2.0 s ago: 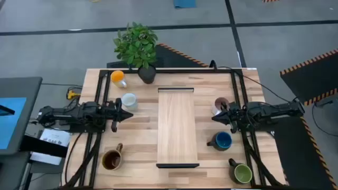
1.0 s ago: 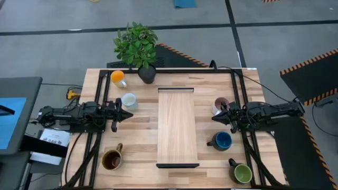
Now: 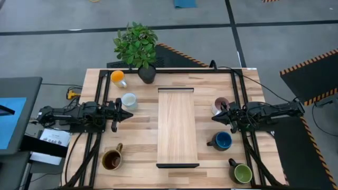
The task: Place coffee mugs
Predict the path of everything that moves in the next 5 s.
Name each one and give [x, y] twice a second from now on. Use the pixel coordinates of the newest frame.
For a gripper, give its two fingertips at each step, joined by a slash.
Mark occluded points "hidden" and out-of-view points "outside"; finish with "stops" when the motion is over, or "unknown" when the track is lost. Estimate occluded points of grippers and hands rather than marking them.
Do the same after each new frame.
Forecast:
light blue mug with white interior: [129, 102] [129, 102] [129, 102] hidden hidden hidden [127, 101] [134, 98] [154, 99] hidden hidden
robot's left gripper: [133, 116]/[133, 116] [133, 115]/[133, 115] [129, 96]/[129, 96] [128, 91]/[133, 97] [129, 102]/[135, 106] [133, 103]/[139, 107] [135, 108]/[137, 110] [134, 102]/[134, 102] [156, 103]/[157, 103] [165, 107]/[165, 107] [167, 108]/[167, 108]

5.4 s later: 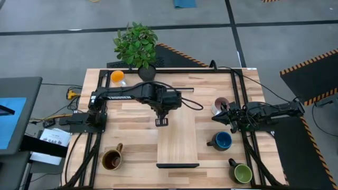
robot's left gripper: [165, 110]/[165, 110] [165, 108]/[165, 109] [166, 107]/[166, 108] [166, 106]/[166, 108] [167, 103]/[168, 108] [172, 97]/[173, 103] [173, 91]/[174, 97] [158, 88]/[159, 93] [140, 83]/[142, 88] [139, 80]/[142, 85] [138, 78]/[141, 82]
robot's right gripper: [212, 119]/[212, 118] [212, 119]/[212, 118] [212, 119]/[212, 118] [212, 119]/[212, 118] [212, 119]/[212, 118] [212, 119]/[212, 118] [212, 119]/[212, 118] [212, 119]/[212, 118] [219, 100]/[219, 99] [234, 79]/[233, 78] [214, 83]/[217, 81]

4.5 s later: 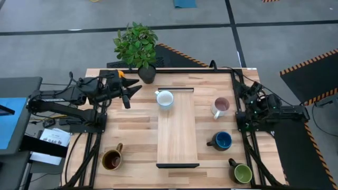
white mug with pink interior: [220, 107] [220, 107] [220, 107] [219, 106] [216, 102] [197, 94] [187, 101] [184, 103] stops
robot's left gripper: [139, 80]/[142, 85] [138, 78]/[141, 82] [139, 78]/[141, 83] [138, 80]/[141, 85] [138, 80]/[141, 85] [138, 80]/[141, 85] [138, 80]/[141, 85] [138, 80]/[141, 85] [138, 80]/[141, 85] [142, 89]/[143, 94] [145, 93]/[145, 99]
robot's right gripper: [234, 79]/[233, 78] [214, 83]/[217, 81] [215, 105]/[221, 103] [211, 108]/[218, 106] [212, 106]/[213, 106] [196, 95]/[196, 94] [186, 112]/[187, 111] [183, 111]/[184, 108] [184, 109]/[187, 103] [203, 102]/[206, 96] [201, 101]/[203, 96]

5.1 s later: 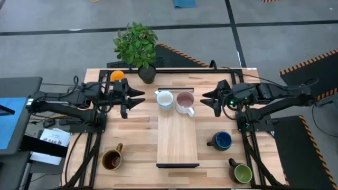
dark mug with blue interior: [221, 141] [221, 141] [221, 141] [221, 141] [221, 141] [207, 137] [191, 132] [188, 129] [188, 125] stops
robot's right gripper: [200, 101]/[203, 96] [200, 101]/[203, 96] [221, 130]/[225, 126] [226, 137]/[231, 133] [227, 137]/[230, 134] [225, 130]/[225, 129] [198, 124]/[199, 123] [196, 119]/[197, 118] [195, 118]/[196, 116] [193, 119]/[195, 116] [189, 117]/[194, 112]

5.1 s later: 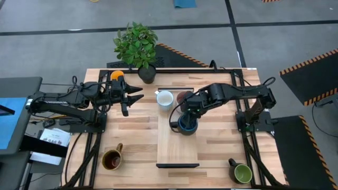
robot's left gripper: [143, 89]/[144, 94] [143, 88]/[144, 93] [142, 86]/[143, 91] [142, 86]/[143, 91] [142, 86]/[143, 91] [142, 86]/[143, 92] [143, 88]/[144, 93] [143, 89]/[144, 94] [143, 88]/[144, 94] [142, 85]/[143, 90] [122, 88]/[127, 90]
robot's right gripper: [188, 116]/[193, 111] [198, 112]/[202, 105] [206, 131]/[206, 130] [196, 141]/[196, 141] [190, 132]/[190, 132] [199, 126]/[199, 125] [196, 99]/[196, 99] [188, 94]/[188, 94] stops

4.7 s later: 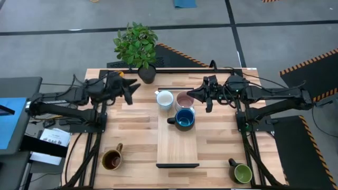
white mug with orange interior: [118, 79] hidden hidden hidden hidden hidden hidden [152, 111] [155, 113] [159, 116] [163, 118]
robot's left gripper: [137, 80]/[140, 83] [119, 87]/[125, 90] [119, 81]/[124, 87] [116, 80]/[120, 86] [117, 82]/[120, 88] [117, 89]/[117, 89] [122, 102]/[122, 102] [139, 115]/[139, 115] [150, 129]/[150, 129] [154, 126]/[154, 127] [155, 125]/[155, 125]

